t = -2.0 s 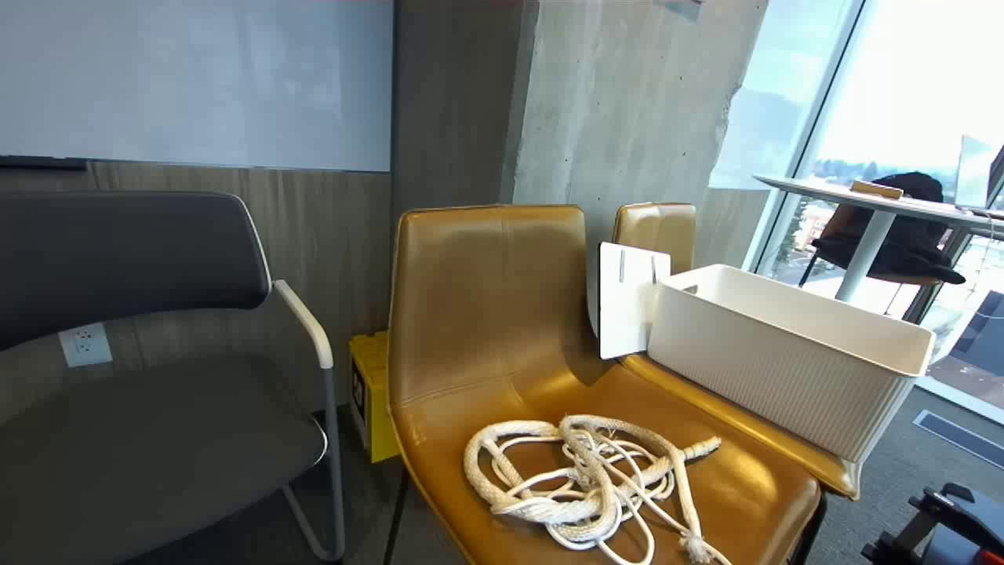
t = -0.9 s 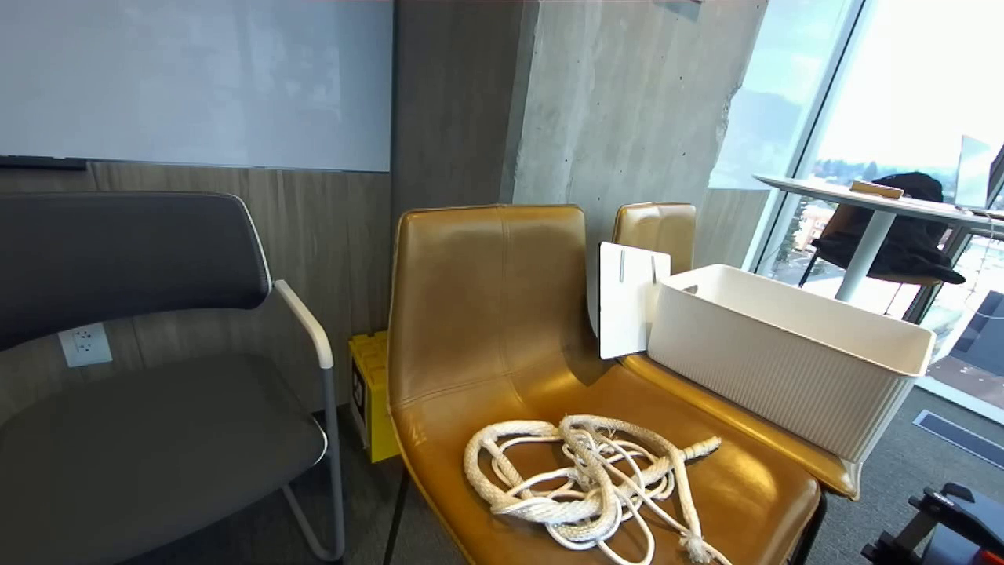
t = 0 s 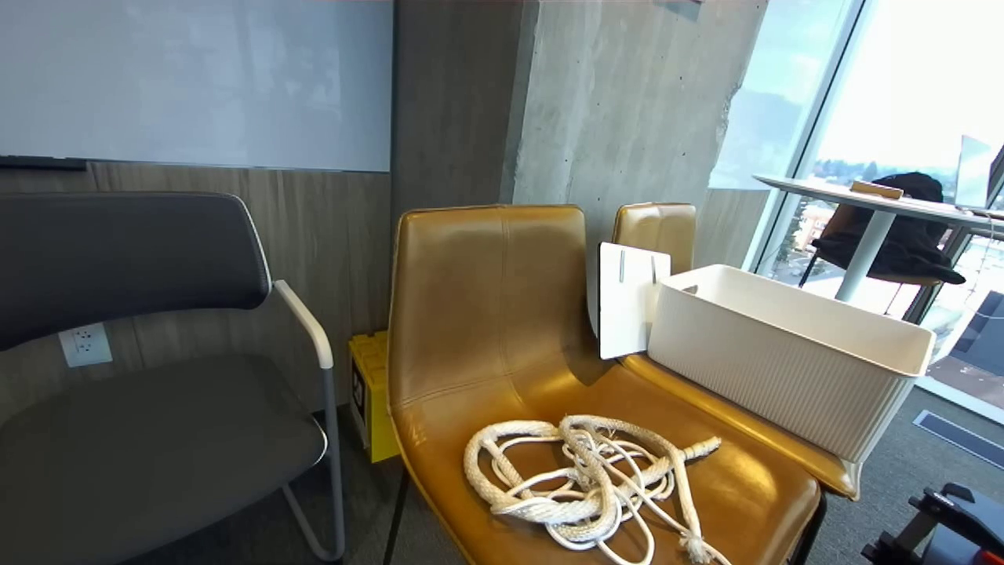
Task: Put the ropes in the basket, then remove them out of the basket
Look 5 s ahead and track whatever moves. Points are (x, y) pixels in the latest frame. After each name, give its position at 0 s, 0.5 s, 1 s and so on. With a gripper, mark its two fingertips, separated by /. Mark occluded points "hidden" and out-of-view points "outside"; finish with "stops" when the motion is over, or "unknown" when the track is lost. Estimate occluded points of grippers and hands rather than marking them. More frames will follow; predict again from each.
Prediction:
thick white braided rope: (587, 476) (587, 476) (587, 476) (587, 476) (587, 476) (588, 478) (593, 485) (599, 483) (614, 471) (648, 358) (719, 244)
thin white rope: (596, 483) (596, 483) (596, 483) (596, 483) (596, 483) (598, 486) (604, 492) (612, 491) (630, 483) (646, 422) (685, 363)
gripper: outside outside (819, 296)/(821, 350) (653, 343)/(647, 395) (594, 410)/(585, 464) (601, 458)/(589, 513) (608, 494)/(598, 535) (617, 525)/(615, 533) (650, 453)/(650, 453) (694, 252)/(694, 252) (784, 55)/(784, 55)

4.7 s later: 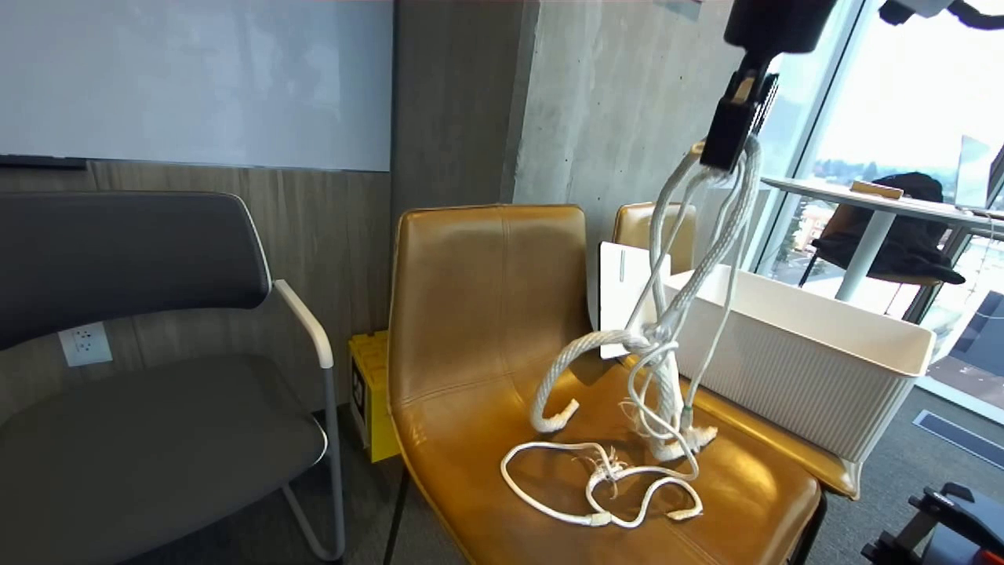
thick white braided rope: (662, 308) (748, 211) (831, 155) (873, 165) (847, 188) (837, 171) (864, 199) (874, 236) (862, 266) (855, 282) hidden
thin white rope: (651, 395) (702, 347) (753, 320) (784, 324) (773, 333) (772, 328) (787, 342) (786, 361) (761, 382) (742, 406) (733, 427)
gripper: (717, 181)/(717, 181) (828, 3)/(828, 3) outside outside (899, 64)/(899, 64) (907, 1)/(907, 1) (969, 36)/(969, 36) (944, 88)/(944, 88) (898, 136)/(897, 136) (906, 146)/(884, 154) (876, 175)/(855, 197)

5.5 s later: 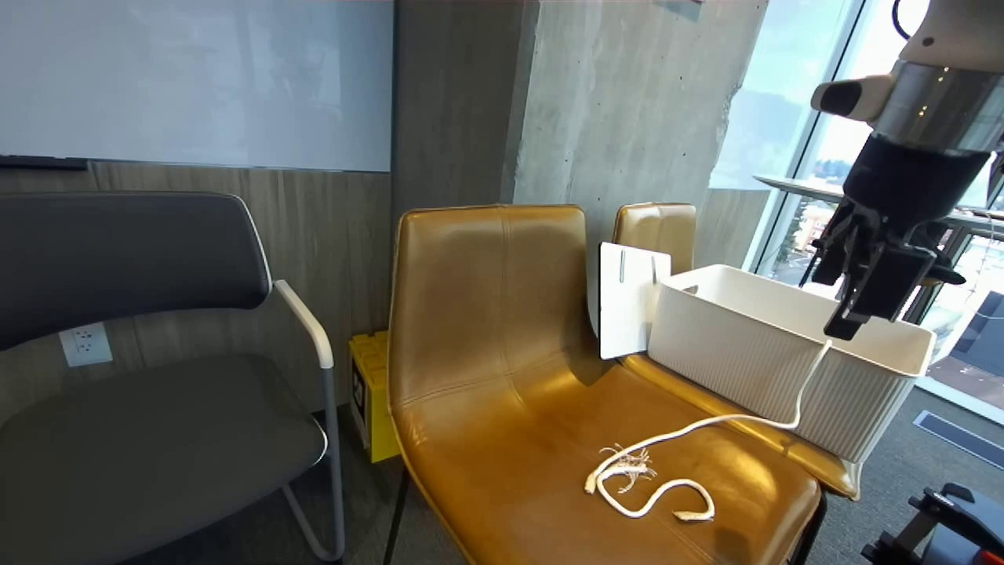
thin white rope: (733, 427) (733, 427) (733, 427) (732, 427) (731, 426) (730, 426) (732, 424) (740, 409) (743, 347) (794, 257) (805, 275)
gripper: (822, 283)/(835, 331) (741, 330)/(771, 392) (661, 397)/(686, 458) (616, 420)/(634, 478) (603, 427)/(618, 480) (602, 440)/(617, 488) (608, 449)/(613, 468) (646, 411)/(647, 413) (709, 259)/(709, 260) (818, 110)/(818, 112) (896, 119)/(896, 120)

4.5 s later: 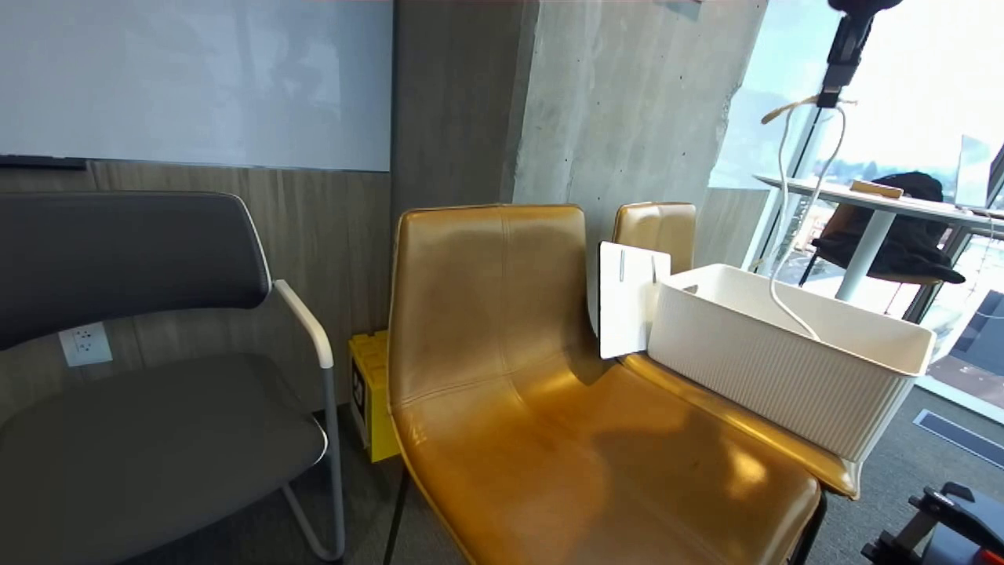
thin white rope: (797, 251) (806, 276) (815, 302) (822, 322) hidden hidden hidden hidden hidden hidden hidden
gripper: (827, 104)/(827, 105) (894, 127)/(894, 128) (854, 235)/(853, 235) (841, 261)/(834, 267) (834, 258)/(813, 275) (829, 299)/(803, 317) (819, 340)/(792, 357) (806, 378)/(782, 397) (803, 388)/(784, 404) (800, 396)/(795, 400) (811, 392)/(811, 392)

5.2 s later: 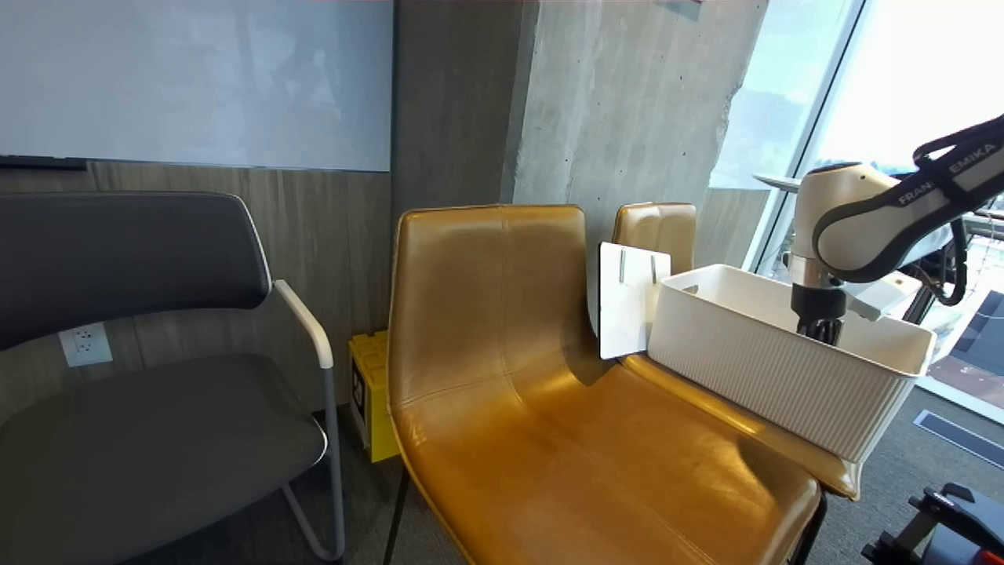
thick white braided rope: hidden (826, 339) (786, 295) (750, 277) (706, 269) (649, 272) (598, 296) (558, 340) (517, 384) (517, 412) (569, 402)
thin white rope: hidden (806, 333) (775, 284) (720, 273) (662, 276) (605, 294) (527, 320) (493, 345) (458, 370) (500, 373) (587, 363)
gripper: (811, 377)/(811, 377) (815, 311)/(815, 311) (782, 231)/(782, 231) (711, 187)/(711, 187) (643, 195)/(643, 195) (543, 213)/(543, 213) (469, 227)/(469, 227) (389, 245)/(389, 245) (336, 270)/(336, 270) (499, 218)/(499, 218) (642, 248)/(642, 248)

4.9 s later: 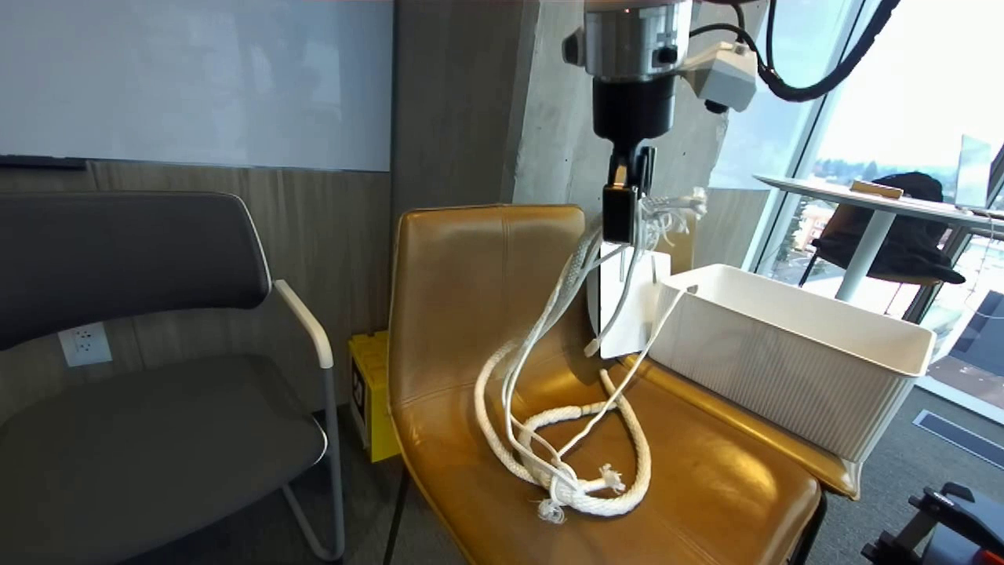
thick white braided rope: (566, 400) (588, 416) (614, 452) (624, 466) stops
thin white rope: (582, 359) (617, 389) (641, 434) (649, 452) (649, 452) (649, 452) (649, 452) (647, 452) (642, 452) (635, 453) (628, 453)
gripper: (628, 241)/(628, 241) (689, 295)/(689, 297) (704, 297)/(703, 324) (688, 251)/(705, 288) (681, 249)/(719, 275) (655, 269)/(703, 287) (649, 283)/(697, 297) (652, 295)/(680, 303) (653, 297)/(656, 298) (630, 296)/(632, 297) (571, 318)/(573, 320)

